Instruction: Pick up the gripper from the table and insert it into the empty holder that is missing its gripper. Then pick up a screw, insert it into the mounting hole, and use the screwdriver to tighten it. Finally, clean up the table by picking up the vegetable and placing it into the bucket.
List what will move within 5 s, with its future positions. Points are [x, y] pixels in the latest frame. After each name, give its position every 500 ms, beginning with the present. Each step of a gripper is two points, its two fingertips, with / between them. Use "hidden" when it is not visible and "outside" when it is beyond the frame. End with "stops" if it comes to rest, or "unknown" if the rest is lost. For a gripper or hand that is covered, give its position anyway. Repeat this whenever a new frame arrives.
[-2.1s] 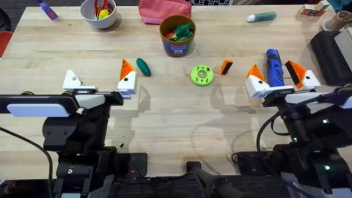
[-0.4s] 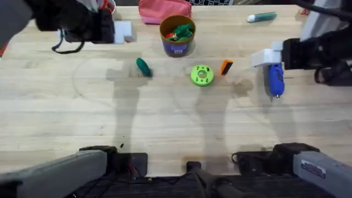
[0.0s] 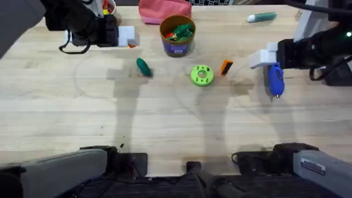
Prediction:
robot's left gripper: [104, 47]/[132, 44] [123, 60]/[149, 52] [133, 68]/[152, 60] [137, 71]/[151, 65] [144, 67]/[144, 67] [142, 52]/[142, 52] [124, 39]/[149, 28] [124, 39]/[149, 28] [122, 43]/[148, 33] [118, 24]/[146, 19] outside

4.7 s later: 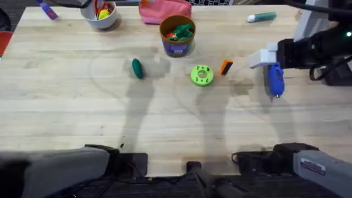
robot's left gripper: [109, 3]/[144, 0] outside [98, 24]/[134, 24] [123, 50]/[153, 63] [143, 64]/[168, 84] [157, 78]/[176, 102] [158, 79]/[177, 105] stops
robot's right gripper: [253, 65]/[282, 64] [253, 64]/[282, 64] [253, 64]/[282, 64] [253, 65]/[282, 64] [253, 65]/[282, 64] [253, 65]/[282, 64] [253, 65]/[282, 64] [253, 65]/[282, 64] [253, 64]/[282, 64] [253, 63]/[282, 63] [243, 57]/[274, 64]

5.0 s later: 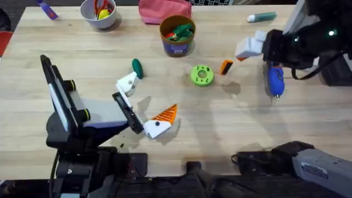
orange gripper fingertip with black pad: [226, 68] [226, 68] [226, 68] [226, 68] [227, 66] [230, 61] [236, 39] [210, 41] [188, 62] [180, 83] [172, 81]
robot's right gripper: [243, 57]/[274, 64] [237, 51]/[267, 59] [221, 62]/[247, 68] [221, 63]/[241, 66] [229, 63]/[229, 63] [233, 59]/[233, 59] [247, 37]/[247, 37] [214, 39]/[214, 39] [193, 64]/[193, 64] [186, 82]/[186, 82] [180, 81]/[180, 81]

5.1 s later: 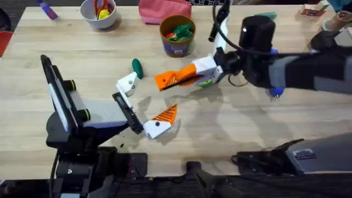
orange gripper fingertip with black pad: [171, 80] [160, 78] [156, 81] [152, 83] [149, 83] [145, 82] [142, 81] stops
robot's right gripper: [178, 78]/[178, 78] [169, 75]/[169, 75] [165, 79]/[165, 79] [161, 81]/[161, 81] [156, 79]/[156, 79] [153, 79]/[153, 79] [147, 77]/[147, 77] [142, 77]/[142, 77] [141, 77]/[141, 77] [136, 71]/[143, 81] [134, 68]/[143, 78]

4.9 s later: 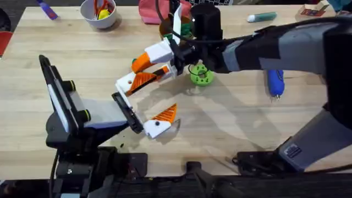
robot's right gripper: [135, 70]/[142, 79] [155, 69]/[174, 74] [206, 61]/[234, 59] [216, 56]/[247, 53] [212, 61]/[237, 61] [206, 63]/[228, 65] [206, 63]/[225, 67] [203, 66]/[219, 70] [205, 66]/[216, 69] [206, 67]/[213, 69] [208, 68]/[212, 69]

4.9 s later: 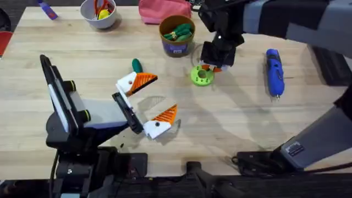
small black screw: [208, 69] [208, 69] [208, 69] [208, 69] [209, 67] [209, 54] [207, 39] hidden hidden hidden hidden
robot's right gripper: [208, 68]/[212, 69] [208, 70]/[213, 71] [205, 69]/[210, 70] [208, 69]/[209, 69] [208, 69]/[208, 69] [212, 46]/[212, 46] [197, 30]/[197, 30] [143, 41]/[143, 41] [137, 65]/[137, 65] [131, 73]/[131, 73] [131, 78]/[131, 78]

